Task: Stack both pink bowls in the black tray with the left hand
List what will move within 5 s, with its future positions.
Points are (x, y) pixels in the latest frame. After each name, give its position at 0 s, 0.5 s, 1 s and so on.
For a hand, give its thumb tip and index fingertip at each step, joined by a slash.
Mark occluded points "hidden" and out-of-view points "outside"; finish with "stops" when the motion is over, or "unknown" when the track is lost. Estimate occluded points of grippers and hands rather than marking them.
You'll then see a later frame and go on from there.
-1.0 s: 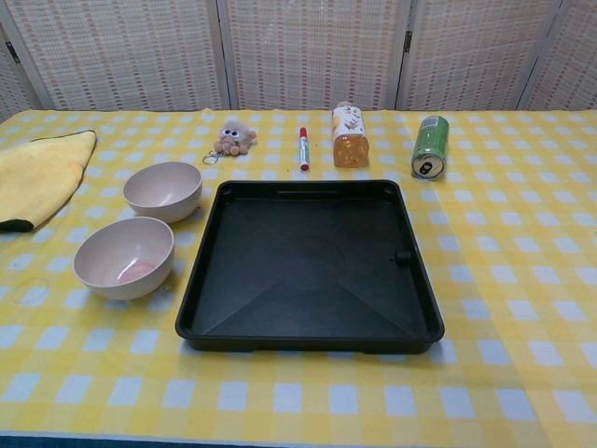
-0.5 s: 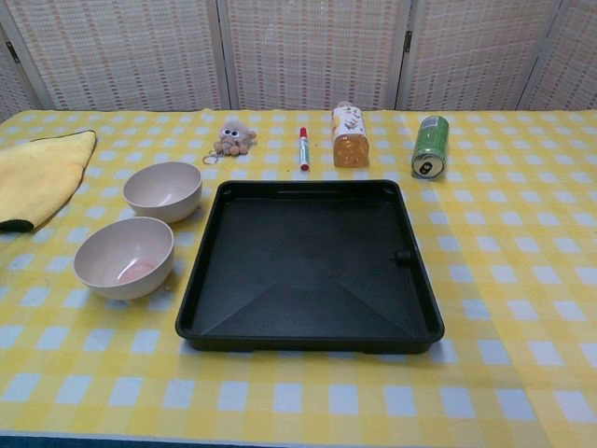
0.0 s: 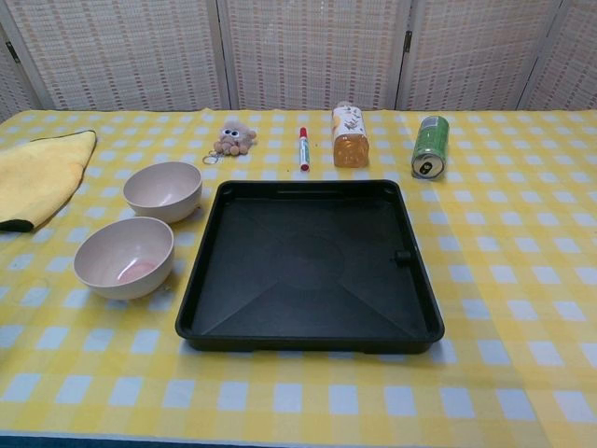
pink bowl with reddish stain: (124, 258) (124, 258) (124, 258) (127, 254) (142, 254) (174, 228) (239, 228) (282, 240) (293, 243) stops
left robot hand: outside (25, 318)/(44, 275) (70, 299)/(85, 268) (97, 292)/(101, 274) (114, 285)/(113, 273) (146, 263)/(145, 252) (213, 261)/(213, 250) (257, 269)/(258, 258) (259, 266)/(285, 220) (212, 246)/(233, 189) (155, 223)/(163, 198)

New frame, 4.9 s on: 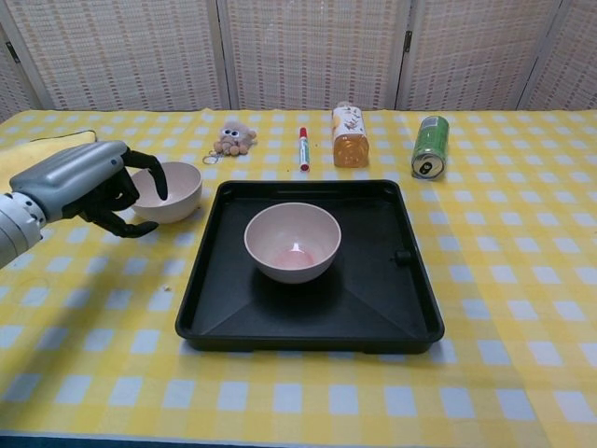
plain pink bowl: (163, 192) (163, 192) (163, 192) (163, 188) (172, 176) (199, 154) (260, 165) (300, 193) (298, 210) (297, 225) (296, 234)
left robot hand: (156, 225)/(164, 199) (151, 216)/(159, 194) (143, 212)/(147, 199) (144, 209)/(143, 198) (154, 196)/(154, 184) (176, 178)/(176, 163) (233, 191)/(234, 176) (273, 219)/(275, 205) (272, 234)/(274, 222) (271, 252)/(274, 240) (273, 264)/(289, 229)

